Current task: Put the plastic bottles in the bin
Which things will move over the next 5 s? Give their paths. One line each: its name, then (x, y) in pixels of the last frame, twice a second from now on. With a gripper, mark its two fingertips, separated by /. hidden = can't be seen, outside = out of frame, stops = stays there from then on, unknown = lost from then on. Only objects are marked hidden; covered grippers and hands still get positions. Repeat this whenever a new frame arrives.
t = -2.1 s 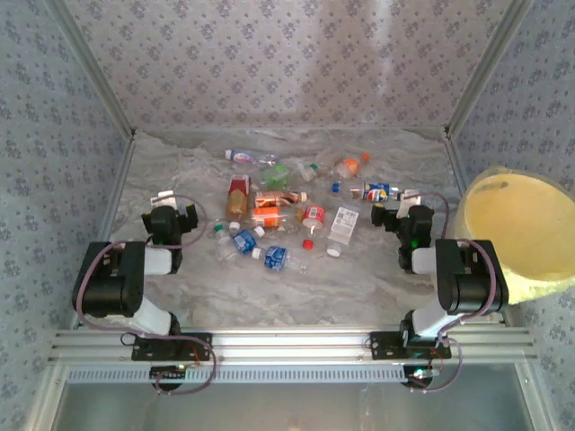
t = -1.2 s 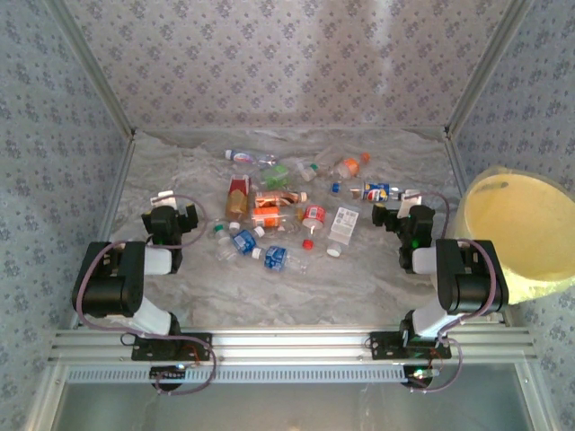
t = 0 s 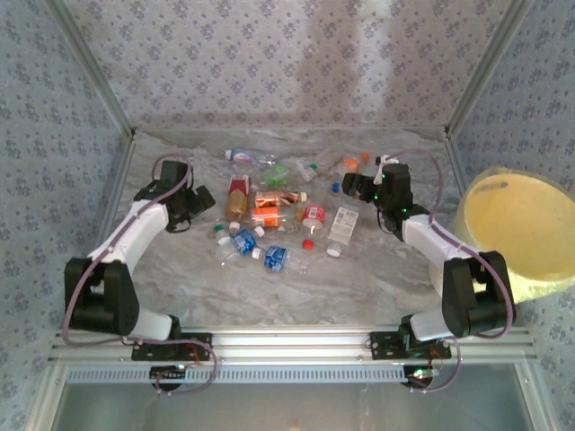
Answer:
clear bottle with green neck band: (217, 224) (217, 224) (214, 214) (210, 197) (251, 186) (272, 180) (284, 175) (295, 169) (374, 160) (481, 168) (525, 192)
robot's left gripper: (178, 219)/(205, 202) (193, 213)/(217, 198) (198, 209)/(215, 200) (187, 186)/(202, 178) (238, 156)/(253, 153) (263, 147)/(278, 145) (266, 147)/(279, 144) (260, 144)/(284, 138) (226, 146)/(251, 138) (218, 166)/(244, 154) (222, 175)/(246, 162)
robot's right gripper: (349, 177)/(377, 183) (346, 184)/(375, 189) (341, 187)/(370, 190) (333, 184)/(361, 184) (295, 201)/(318, 193) (267, 194)/(287, 189) (261, 191)/(272, 189) (275, 188)/(284, 187) (348, 183)/(361, 182) (468, 192)/(489, 196) (502, 219)/(519, 229)

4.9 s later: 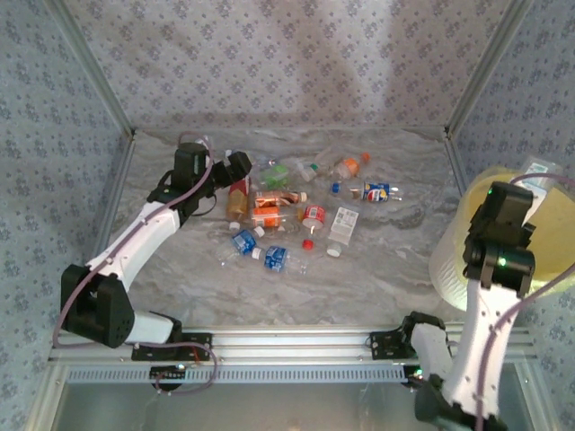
blue-label water bottle: (239, 245) (239, 245) (239, 245) (239, 245) (239, 245) (239, 245) (239, 245) (240, 245) (241, 235) (261, 202) (281, 188)
robot's left gripper: (222, 174)/(246, 161) (220, 176)/(244, 162) (220, 181)/(244, 167) (218, 183)/(242, 168) (206, 203)/(232, 187) (213, 234)/(244, 237) (213, 242)/(236, 261) (215, 247)/(232, 264) (218, 241)/(231, 254) (247, 208)/(261, 219) (282, 199)/(289, 211)
robot's right gripper: (499, 218)/(517, 227) (482, 209)/(496, 219) (467, 194)/(487, 210) (475, 193)/(506, 217) (420, 163)/(459, 174) (343, 177)/(377, 168) (341, 174)/(376, 162) (346, 180)/(381, 167) (349, 184)/(384, 171) (321, 192)/(351, 183) (289, 199)/(308, 184)

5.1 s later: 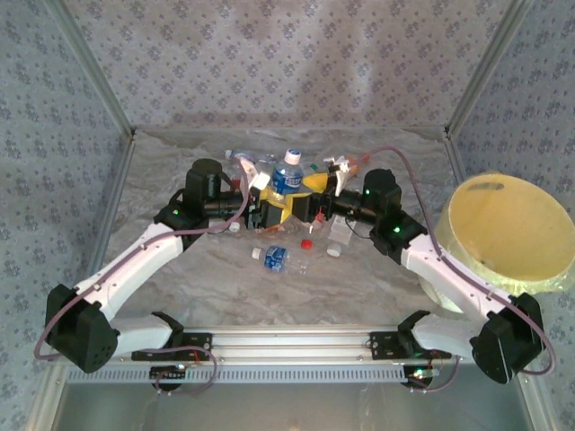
blue-label water bottle: (285, 186) (293, 191) (314, 188) (371, 184) (447, 190) (528, 208) (524, 244) hidden hidden hidden (483, 259)
robot's left gripper: (283, 198)/(290, 210) (294, 205)/(298, 217) (290, 197)/(300, 216) (240, 177)/(268, 187) (210, 179)/(241, 178) (207, 180)/(238, 177) (205, 183)/(236, 179) (197, 186)/(228, 180) (192, 189)/(222, 180) (189, 195)/(219, 185) (185, 200)/(215, 190)
robot's right gripper: (287, 197)/(303, 182) (280, 184)/(288, 175) (292, 183)/(303, 176) (348, 167)/(368, 163) (446, 155)/(478, 160) (530, 189)/(559, 206) (529, 226)/(554, 243) (528, 216)/(566, 245) (416, 154)/(458, 162) (345, 187)/(377, 196) (337, 205)/(364, 218)

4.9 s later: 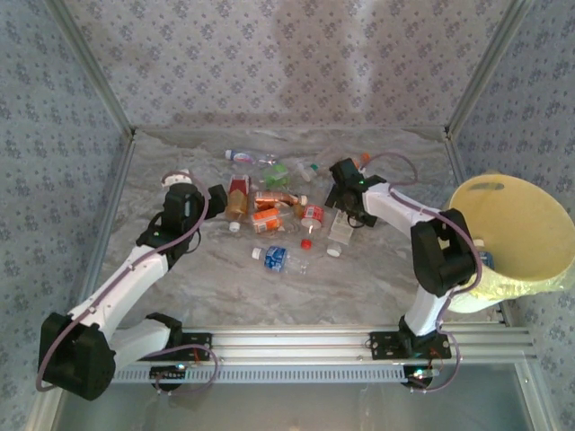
white-label square bottle: (341, 230) (340, 230) (346, 228) (390, 198) (460, 180) (523, 193) (519, 211) hidden hidden (479, 257) (479, 257)
robot's left gripper: (186, 199)/(216, 189) (184, 202)/(214, 192) (185, 202)/(215, 192) (188, 204)/(218, 194) (189, 205)/(218, 194) (192, 207)/(220, 195) (194, 205)/(222, 194) (194, 208)/(222, 196) (193, 210)/(221, 198) (213, 208)/(240, 204) (223, 204)/(248, 203)
robot's right gripper: (338, 203)/(366, 216) (331, 210)/(357, 222) (337, 206)/(361, 215) (361, 163)/(391, 168) (448, 147)/(490, 158) (530, 187)/(569, 211) (504, 215)/(537, 238) (496, 205)/(534, 233) (418, 163)/(458, 173) (352, 168)/(388, 164) (355, 166)/(392, 163)

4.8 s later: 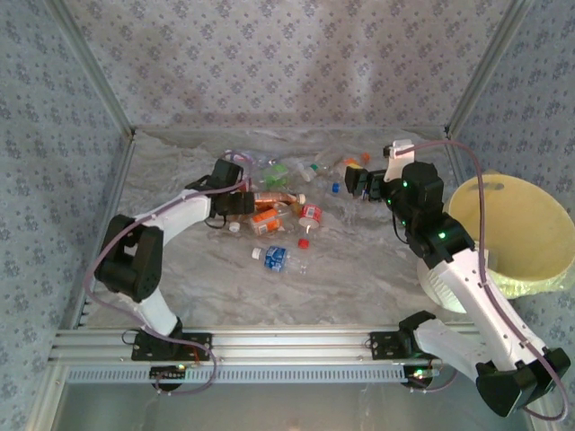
red and gold label bottle: (237, 201) (236, 201) (235, 194) (253, 187) (277, 184) (285, 184) (298, 181) (336, 180) (402, 169) (485, 180) (535, 210)
robot's left gripper: (220, 205)/(246, 204) (224, 208)/(248, 208) (224, 202)/(242, 204) (238, 187)/(256, 192) (271, 191)/(286, 202) (274, 187)/(290, 199) (269, 182)/(295, 201) (234, 179)/(265, 188) (204, 184)/(235, 180) (209, 187)/(240, 184) (211, 187)/(241, 184)
robot's right gripper: (353, 166)/(389, 161) (356, 166)/(394, 163) (350, 173)/(386, 172) (326, 172)/(355, 176) (277, 181)/(298, 177) (279, 168)/(299, 171) (286, 168)/(302, 170) (332, 165)/(352, 166) (384, 154)/(412, 154) (482, 169)/(516, 180) (521, 197)/(554, 213)

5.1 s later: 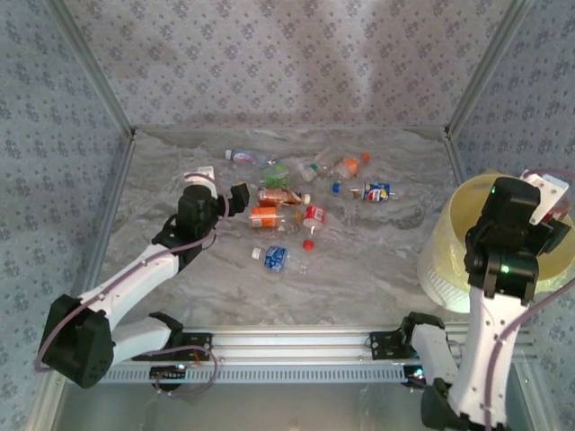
red and gold label bottle: (540, 215) hidden hidden hidden (495, 265) stops
clear bottle with wide orange label: (273, 217) (273, 217) (273, 217) (273, 217) (273, 217) (273, 217) (273, 216) (271, 207) (278, 182) (306, 166) (324, 171)
robot's left gripper: (210, 187)/(241, 184) (210, 187)/(240, 183) (209, 186)/(239, 181) (209, 203)/(235, 187) (233, 230)/(248, 203) (250, 232)/(257, 205) (254, 225)/(257, 208) (245, 214)/(250, 198) (248, 165)/(260, 155) (287, 143)/(298, 142) (315, 149)/(325, 153)
robot's right gripper: (525, 206)/(555, 223) (511, 220)/(551, 245) (503, 210)/(545, 234) (441, 168)/(485, 183) (353, 181)/(386, 174) (336, 189)/(370, 174) (334, 190)/(369, 174) (321, 194)/(354, 177) (310, 199)/(339, 181) (302, 195)/(328, 177) (304, 182)/(329, 169)

